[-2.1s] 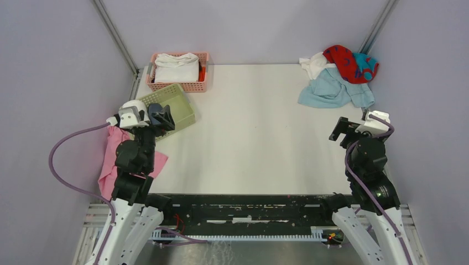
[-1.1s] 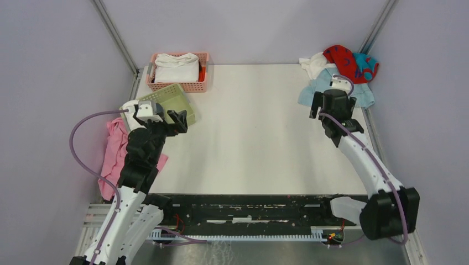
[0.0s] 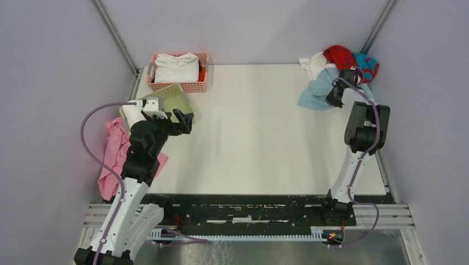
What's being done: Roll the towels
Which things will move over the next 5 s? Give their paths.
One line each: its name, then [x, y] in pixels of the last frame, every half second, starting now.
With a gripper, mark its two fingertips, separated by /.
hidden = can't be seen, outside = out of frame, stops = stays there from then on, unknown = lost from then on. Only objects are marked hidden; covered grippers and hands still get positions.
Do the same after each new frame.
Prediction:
light blue towel: [333, 92] [331, 79] [271, 121] [247, 146] [247, 145] [246, 143] [243, 136] [237, 132] [230, 132] [238, 134] [257, 126]
crumpled white towel: [321, 70] [325, 77] stops
robot's left gripper: [171, 112]/[191, 113] [170, 110]/[190, 112] [192, 115]/[209, 117] [224, 142]/[240, 146] [259, 158]/[271, 170] [258, 170]/[266, 180] [247, 157]/[247, 157] [225, 117]/[225, 117] [213, 89]/[213, 89] [210, 115]/[219, 118] [210, 131]/[223, 134]
robot's right gripper: [330, 103]/[330, 103] [334, 50]/[334, 50] [275, 100]/[288, 99] [282, 128]/[296, 128] [281, 128]/[293, 130] [281, 128]/[293, 130] [276, 131]/[290, 131] [269, 132]/[281, 129] [268, 137]/[279, 134] [281, 130]/[282, 130] [298, 96]/[298, 96]

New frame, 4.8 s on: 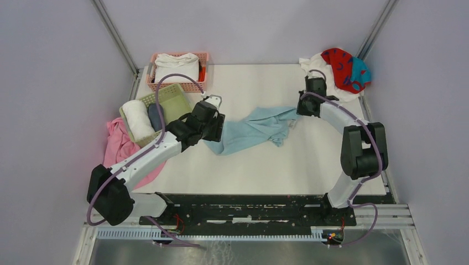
light blue towel: [254, 130] [259, 124] [259, 124] [259, 124] [259, 124] [258, 122] [256, 117] [251, 123] [251, 124] [250, 127] [249, 131]
robot's left gripper: [207, 130]/[220, 133] [221, 132]/[233, 133] [230, 134]/[239, 133] [237, 134]/[245, 132] [241, 133]/[247, 131] [237, 124]/[237, 124] [211, 106]/[211, 106] [205, 114]/[205, 114] [201, 114]/[201, 114] [196, 113]/[196, 113] [199, 121]/[199, 121]
robot's right gripper: [298, 112]/[298, 112] [295, 104]/[295, 104] [295, 108]/[295, 108] [295, 109]/[295, 109] [294, 109]/[294, 109] [296, 106]/[296, 106] [299, 86]/[308, 86] [292, 126]/[302, 127] [297, 131]/[297, 131] [310, 112]/[318, 112] [301, 143]/[310, 144]

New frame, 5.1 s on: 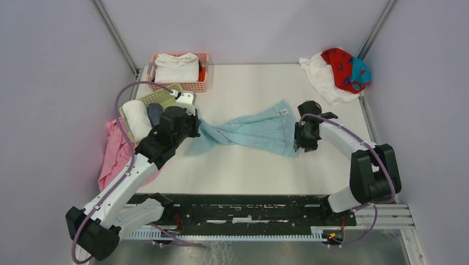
light blue towel: [249, 132] [249, 132] [251, 133] [258, 139] [263, 144] [262, 144] [262, 132] [263, 111] [264, 117] [266, 136] [265, 136]
robot's left gripper: [199, 121]/[199, 121] [200, 122]/[200, 122] [199, 122]/[199, 122] [199, 155]/[202, 155] [191, 152]/[204, 148] [199, 153]/[209, 148] [205, 139]/[205, 139] [206, 55]/[206, 55] [203, 124]/[203, 124] [190, 136]/[198, 133] [221, 133]/[231, 131]
robot's right gripper: [296, 149]/[304, 150] [292, 154]/[300, 155] [299, 153]/[299, 153] [323, 146]/[323, 146] [322, 147]/[322, 147] [319, 147]/[319, 147] [322, 139]/[322, 139] [347, 75]/[347, 75] [333, 130]/[333, 130] [323, 152]/[335, 159] [303, 144]/[316, 151]

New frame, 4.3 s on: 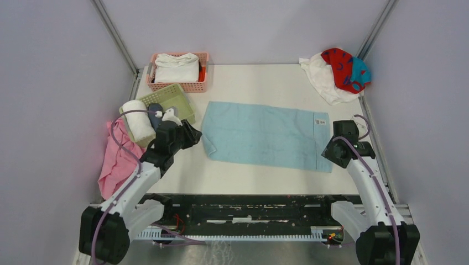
robot's left gripper: [194, 135]/[200, 132] [206, 136]/[215, 133] [224, 140]/[234, 140] [207, 152]/[217, 152] [197, 161]/[207, 159] [196, 130]/[209, 127] [201, 97]/[212, 98] [205, 102]/[212, 103] [209, 102]/[215, 103] [212, 101]/[214, 101] [214, 101]/[214, 101]
robot's right gripper: [327, 156]/[336, 161] [308, 146]/[321, 153] [299, 144]/[311, 151] [301, 148]/[315, 155] [305, 153]/[320, 160] [308, 126]/[323, 132] [304, 131]/[319, 136] [302, 131]/[317, 136] [302, 129]/[317, 134] [303, 116]/[318, 117] [310, 115]/[321, 113]

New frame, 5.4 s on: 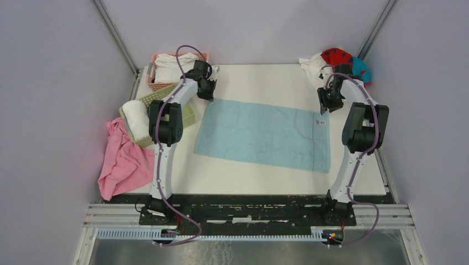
light blue towel: [264, 135] [264, 135] [265, 135] [272, 129] [273, 125] [273, 134] [272, 139] [270, 142] stops
robot's left gripper: [214, 101]/[214, 101] [214, 101]/[214, 101] [214, 101]/[214, 101] [217, 93]/[217, 93] [213, 91]/[213, 91] [206, 110]/[206, 110] [206, 128]/[206, 128] [204, 140]/[204, 140] [193, 145]/[201, 144] [193, 147]/[206, 143] [203, 152]/[209, 150]
robot's right gripper: [322, 113]/[329, 111] [323, 115]/[328, 114] [327, 114]/[327, 114] [337, 102]/[337, 102] [341, 104]/[341, 104] [341, 115]/[341, 115] [342, 130]/[342, 130] [339, 145]/[339, 145] [338, 149]/[347, 155] [330, 144]/[345, 153] [318, 141]/[331, 149]

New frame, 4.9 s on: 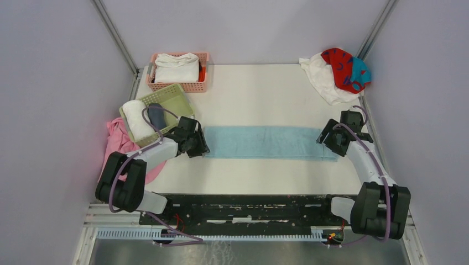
light blue towel: [270, 143] [265, 143] [262, 143] [262, 143] [261, 143] [256, 146] [253, 149] [251, 153] stops
robot's left gripper: [202, 153]/[209, 151] [201, 150]/[201, 150] [197, 151]/[197, 151] [197, 151]/[197, 151] [197, 151]/[197, 151] [190, 153]/[190, 153] [188, 155]/[188, 155] [184, 157]/[184, 157] stops
robot's right gripper: [319, 141]/[332, 149] [317, 145]/[330, 153] [325, 148]/[335, 156] [325, 155]/[331, 160] [326, 155]/[326, 155] [323, 162]/[323, 162] [322, 156]/[322, 156] [318, 172]/[318, 173] [325, 147]/[330, 155] [318, 138]/[322, 146] [314, 139]/[317, 146]

